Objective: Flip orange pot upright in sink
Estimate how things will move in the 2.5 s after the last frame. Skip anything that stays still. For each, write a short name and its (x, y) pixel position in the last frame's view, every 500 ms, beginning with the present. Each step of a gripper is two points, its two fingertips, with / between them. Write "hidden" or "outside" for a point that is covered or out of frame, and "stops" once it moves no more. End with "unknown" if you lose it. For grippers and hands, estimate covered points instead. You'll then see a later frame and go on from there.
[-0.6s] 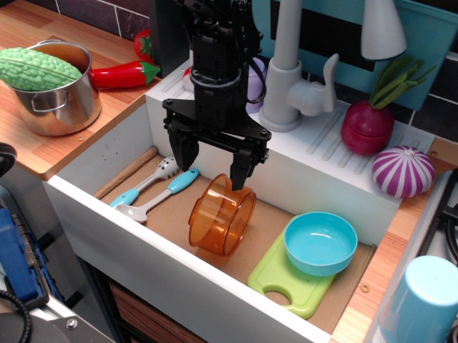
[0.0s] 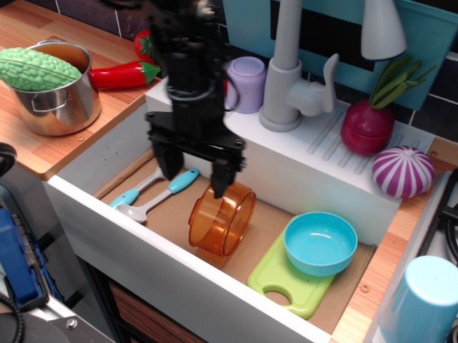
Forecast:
orange transparent pot: (222, 215) (222, 215) (222, 215) (217, 217) (212, 219) (206, 220)
black robot gripper: (170, 179)/(218, 198) (175, 184)/(219, 194) (188, 197)/(229, 200) (196, 201)/(229, 205) (204, 205)/(229, 211) (212, 209)/(229, 216)

